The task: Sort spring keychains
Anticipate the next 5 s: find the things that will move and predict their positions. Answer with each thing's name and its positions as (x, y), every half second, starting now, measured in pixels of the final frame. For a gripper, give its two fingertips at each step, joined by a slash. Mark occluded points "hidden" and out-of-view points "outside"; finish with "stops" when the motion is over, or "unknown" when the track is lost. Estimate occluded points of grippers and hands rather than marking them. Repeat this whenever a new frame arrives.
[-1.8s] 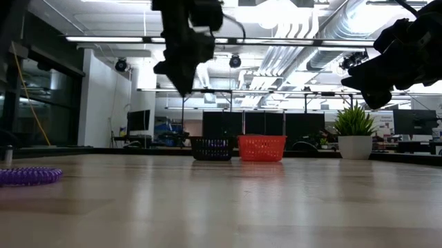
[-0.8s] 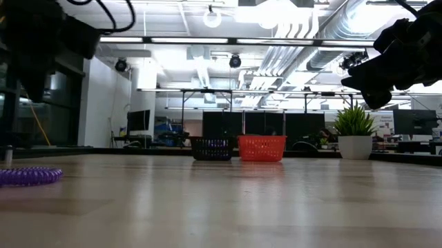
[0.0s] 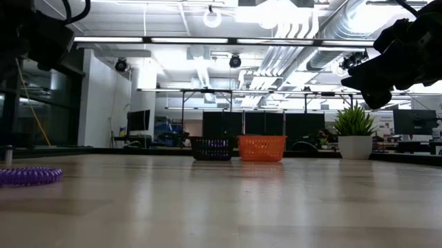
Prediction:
purple spring keychain: (28, 176) (28, 176) (28, 176) (28, 176) (28, 176) (28, 176) (84, 174) stops
red spring keychain: hidden hidden hidden hidden hidden hidden (36, 85) (116, 84) (197, 84) (230, 103) (252, 127)
robot's left gripper: outside outside outside outside outside outside (19, 81)/(19, 80) (137, 58)/(137, 58) (193, 80)/(193, 80) (243, 97)/(243, 97) (251, 107)/(254, 106)

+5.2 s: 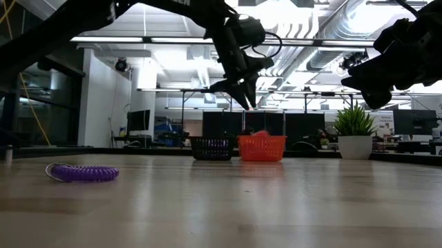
purple spring keychain: (84, 174) (84, 174) (84, 174) (84, 174) (84, 174) (84, 174) (84, 174) (84, 173) (88, 172) (91, 170) (117, 141)
red spring keychain: (260, 136) (261, 144) (262, 148) stops
robot's left gripper: (249, 108)/(255, 106) (239, 102)/(247, 100) (218, 82)/(225, 79) (188, 80)/(194, 78) (153, 103)/(159, 98) (87, 142)/(85, 141) (92, 148)/(89, 149) (99, 155)/(97, 156) (95, 179)/(90, 183) (92, 183)/(91, 183) (132, 133)/(132, 132)

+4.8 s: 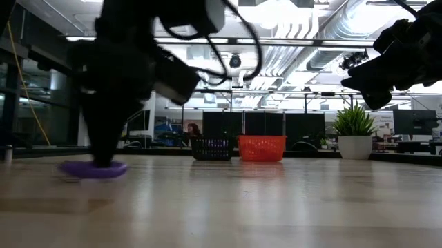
purple spring keychain: (93, 169) (153, 97) (194, 87) (214, 95) (216, 112) (217, 128) (219, 145) stops
robot's left gripper: (106, 168)/(106, 168) (157, 97)/(158, 96) (194, 91)/(195, 90) (206, 98)/(208, 97) (212, 113)/(213, 112) (207, 118)/(215, 116) (195, 103)/(205, 102) (159, 85)/(167, 82) (65, 94)/(71, 90) outside outside

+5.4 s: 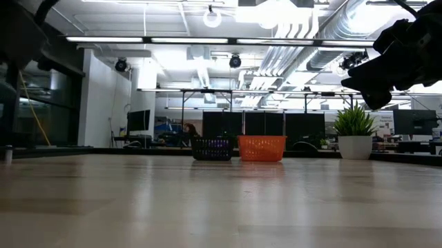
purple spring keychain: hidden hidden hidden hidden (138, 65) (196, 85) (213, 106) (217, 128) (215, 143) stops
robot's left gripper: outside outside outside outside (145, 60)/(145, 60) (196, 83)/(197, 83) (209, 106)/(210, 106) (210, 118)/(215, 117) (203, 110)/(209, 109) (176, 74)/(176, 74) (92, 85)/(92, 85)

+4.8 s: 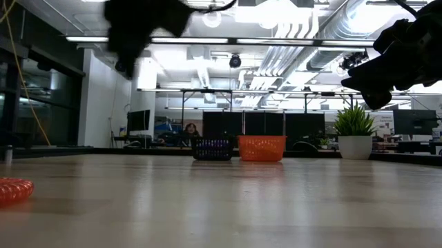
red spring keychain: (10, 190) (10, 190) (10, 190) (10, 190) (10, 190) (10, 189) (17, 187) (119, 143) (222, 98) (243, 101) (253, 112)
robot's left gripper: (136, 76)/(136, 76) (46, 85)/(46, 85) outside outside outside outside (19, 187)/(16, 188) (171, 88)/(171, 88) (222, 98)/(223, 98) (241, 103)/(241, 103) (249, 109)/(253, 108)

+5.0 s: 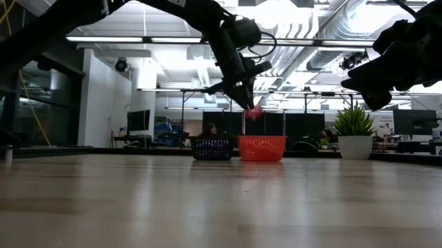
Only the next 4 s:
red spring keychain: (253, 112) (261, 145) stops
robot's left gripper: (249, 109)/(253, 108) (247, 106)/(255, 104) (249, 71)/(249, 71) (188, 57)/(188, 57) (131, 38)/(131, 37) (105, 45)/(105, 45) (107, 66)/(107, 66) (112, 65)/(112, 65) (112, 63)/(112, 63)

